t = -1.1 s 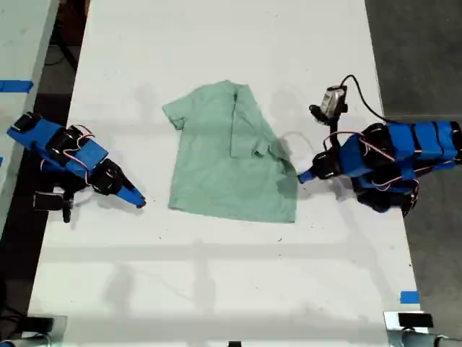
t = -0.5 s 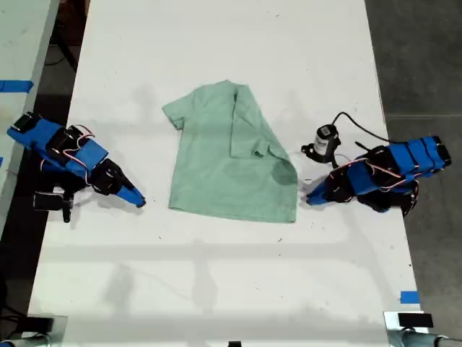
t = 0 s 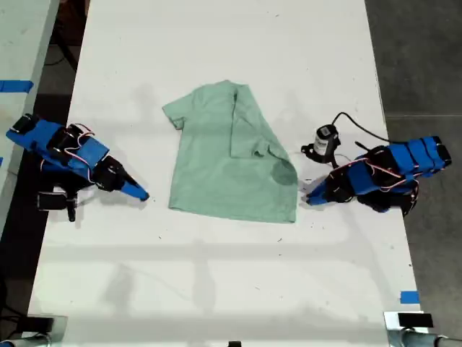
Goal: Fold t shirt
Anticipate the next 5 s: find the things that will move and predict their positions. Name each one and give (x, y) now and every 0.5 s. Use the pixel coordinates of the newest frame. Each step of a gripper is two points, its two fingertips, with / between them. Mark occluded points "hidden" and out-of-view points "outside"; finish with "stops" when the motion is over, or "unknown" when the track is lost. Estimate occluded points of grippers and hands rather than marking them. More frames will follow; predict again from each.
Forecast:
left gripper: (148, 196)/(144, 200) (147, 143)/(143, 155) (147, 90)/(142, 110) (160, 110)/(158, 140) (168, 129)/(158, 145) (169, 112)/(154, 128) (181, 116)/(168, 120) (170, 130)/(167, 130) (225, 143)/(206, 144) (197, 113)/(186, 118) (176, 137)/(169, 142)

